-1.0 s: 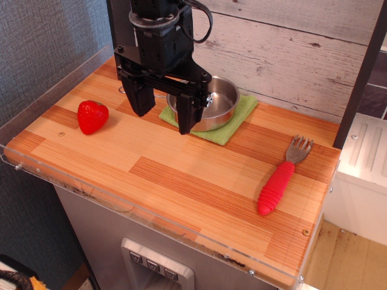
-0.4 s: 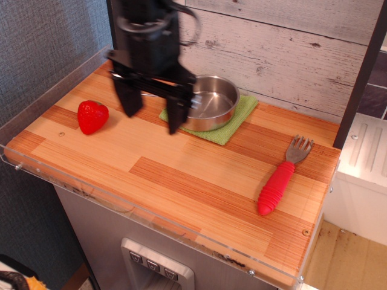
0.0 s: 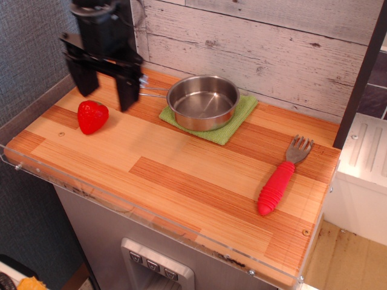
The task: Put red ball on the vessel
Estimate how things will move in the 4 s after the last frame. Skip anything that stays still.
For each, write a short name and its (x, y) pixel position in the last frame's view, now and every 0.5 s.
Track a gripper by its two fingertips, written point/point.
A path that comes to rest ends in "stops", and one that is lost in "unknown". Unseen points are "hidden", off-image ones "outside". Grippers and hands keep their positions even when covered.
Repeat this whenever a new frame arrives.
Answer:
red toy strawberry: (93, 117) (93, 117) (93, 117) (90, 115) (90, 114) (106, 94) (166, 59) (193, 80) (200, 105)
black robot gripper: (86, 95)/(124, 111) (63, 98)/(100, 110) (56, 112)/(93, 123) (58, 122)/(95, 132) (69, 124)/(100, 133) (85, 106)/(116, 113) (145, 69)/(177, 77) (170, 81)/(203, 89) (175, 89)/(211, 98)

